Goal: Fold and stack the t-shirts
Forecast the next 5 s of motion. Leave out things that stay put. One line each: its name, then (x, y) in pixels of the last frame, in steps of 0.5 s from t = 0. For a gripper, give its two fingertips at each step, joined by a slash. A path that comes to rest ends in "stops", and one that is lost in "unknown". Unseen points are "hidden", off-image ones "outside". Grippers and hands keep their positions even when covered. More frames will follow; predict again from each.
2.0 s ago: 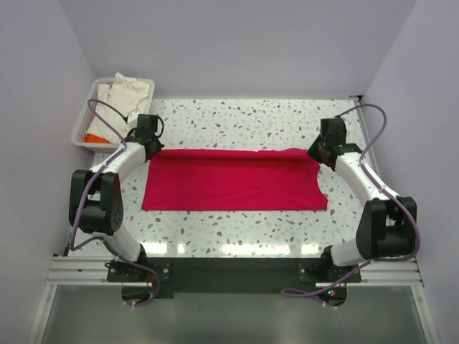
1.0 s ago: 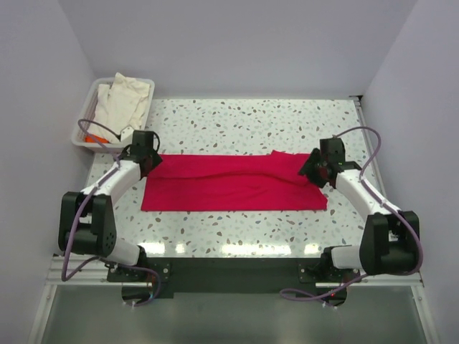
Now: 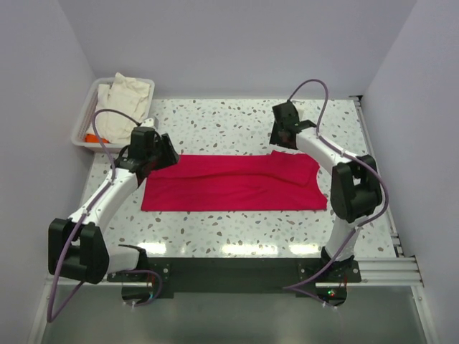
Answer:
robot's left gripper: (167, 160)/(178, 157) (167, 157)/(179, 155) (168, 158)/(179, 156) (168, 160)/(180, 157) (168, 160)/(180, 157) (169, 161)/(181, 159) (169, 162)/(181, 159) (217, 181)/(229, 182) (260, 185)/(268, 187) (269, 184)/(275, 186) (270, 185)/(270, 185)
robot's right gripper: (278, 142)/(291, 144) (273, 149)/(284, 149) (272, 150)/(281, 150) (277, 152)/(277, 152) (282, 158)/(282, 158) (271, 187)/(271, 187) (267, 164)/(279, 169) (300, 158)/(310, 164) (298, 155)/(306, 159) (297, 156)/(305, 160) (298, 161)/(305, 164)

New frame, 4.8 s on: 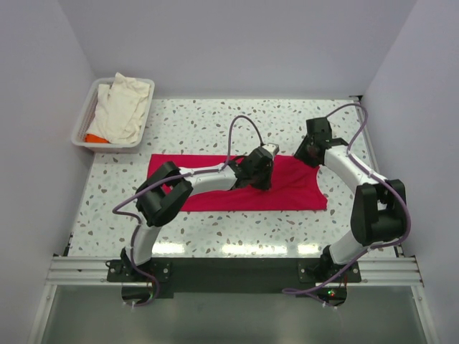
robot's left gripper: (270, 186)/(271, 186) (266, 183)/(266, 183) (264, 182)/(264, 182) (261, 182)/(261, 182) (257, 182)/(257, 182) (253, 183)/(259, 185) (234, 174)/(243, 176) (204, 188)/(212, 188) (203, 191)/(210, 191) (181, 178)/(191, 177) (176, 189)/(182, 187)
robot's right gripper: (298, 158)/(305, 162) (299, 165)/(305, 168) (298, 171)/(301, 172) (298, 181)/(298, 181) (296, 189)/(296, 189) (292, 197)/(297, 201) (288, 183)/(296, 188) (291, 184)/(299, 189) (293, 176)/(300, 180) (292, 167)/(299, 172) (289, 171)/(296, 176)

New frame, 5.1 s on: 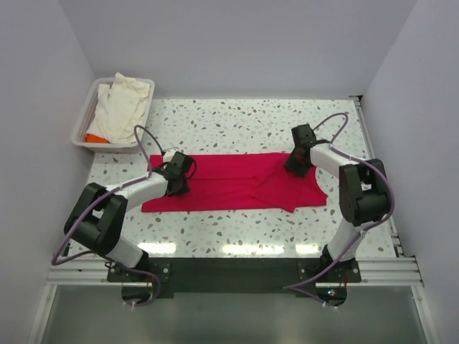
red t-shirt: (235, 182) (239, 178) (237, 194) (236, 196) (236, 193) (235, 189) (238, 173) (239, 170) stops
robot's left gripper: (177, 191)/(183, 190) (201, 201)/(205, 200) (232, 228)/(238, 228) (217, 219)/(224, 220) (213, 229)/(218, 230) (214, 224)/(222, 226) (214, 209)/(226, 210) (209, 211)/(223, 211) (207, 211)/(216, 211) (215, 220)/(221, 222) (223, 220)/(230, 222)
robot's right gripper: (288, 170)/(295, 174) (279, 143)/(286, 147) (242, 137)/(253, 137) (249, 125)/(266, 125) (263, 154)/(269, 155) (258, 148)/(265, 149) (249, 127)/(263, 128) (243, 120)/(262, 120) (254, 116)/(272, 119) (246, 196)/(257, 195) (252, 201)/(263, 200)

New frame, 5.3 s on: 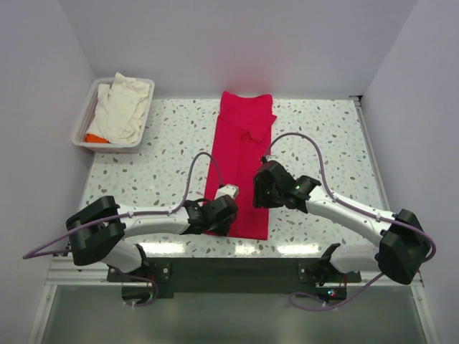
robot's left gripper: (222, 226)/(229, 228) (226, 222)/(233, 225) (227, 225)/(232, 228) (227, 226)/(229, 227) (227, 224)/(227, 224) (229, 225)/(229, 225) (232, 227)/(232, 227) (222, 225)/(234, 231) (199, 225)/(209, 225) (201, 228)/(209, 227) (206, 228)/(211, 228)
robot's right gripper: (254, 203)/(264, 202) (254, 203)/(264, 202) (254, 203)/(264, 202) (254, 203)/(264, 202) (254, 204)/(264, 203) (254, 204)/(264, 203) (254, 204)/(264, 203) (257, 209)/(268, 209) (269, 229)/(279, 231) (263, 232)/(270, 235) (264, 233)/(272, 237)

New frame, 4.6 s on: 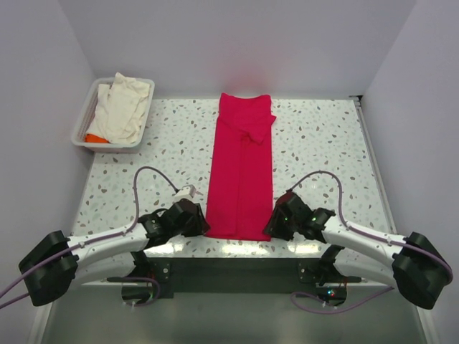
red t-shirt: (242, 169) (242, 169) (242, 170) (242, 176) (241, 165) (241, 156) (241, 149) (241, 146) stops
robot's left gripper: (203, 227)/(209, 227) (205, 229)/(210, 228) (208, 229)/(210, 229) (213, 240)/(213, 240) (224, 209)/(224, 209) (226, 178)/(226, 178) (222, 152)/(222, 152) (216, 149)/(216, 149) (215, 148)/(215, 148) (207, 135)/(215, 133) (227, 143)/(227, 143)
robot's right gripper: (263, 232)/(270, 235) (265, 235)/(273, 239) (266, 237)/(270, 239) (273, 241)/(273, 241) (262, 210)/(262, 210) (259, 175)/(259, 175) (260, 151)/(260, 151) (260, 144)/(260, 144) (264, 143)/(264, 143) (261, 130)/(270, 134) (253, 140)/(256, 141)

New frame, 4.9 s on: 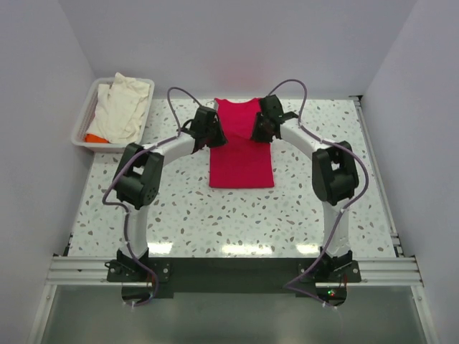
red t-shirt: (241, 145) (241, 144) (241, 144) (241, 144) (241, 144) (241, 144) (241, 144) (241, 144) (241, 156) (241, 171) (242, 179)
robot's left gripper: (227, 142)/(227, 142) (223, 143)/(224, 143) (222, 138)/(225, 137) (215, 148)/(219, 147) (214, 184)/(216, 183) (206, 176)/(216, 173) (207, 186)/(215, 183) (212, 183)/(213, 183) (209, 188)/(209, 188) (202, 212)/(202, 212) (204, 200)/(204, 200)
robot's right gripper: (252, 139)/(256, 140) (260, 141)/(263, 143) (268, 137)/(274, 140) (265, 155)/(270, 158) (268, 185)/(272, 186) (271, 179)/(279, 183) (270, 183)/(279, 187) (268, 181)/(273, 184) (273, 187)/(273, 187) (277, 211)/(277, 211) (281, 203)/(281, 203)

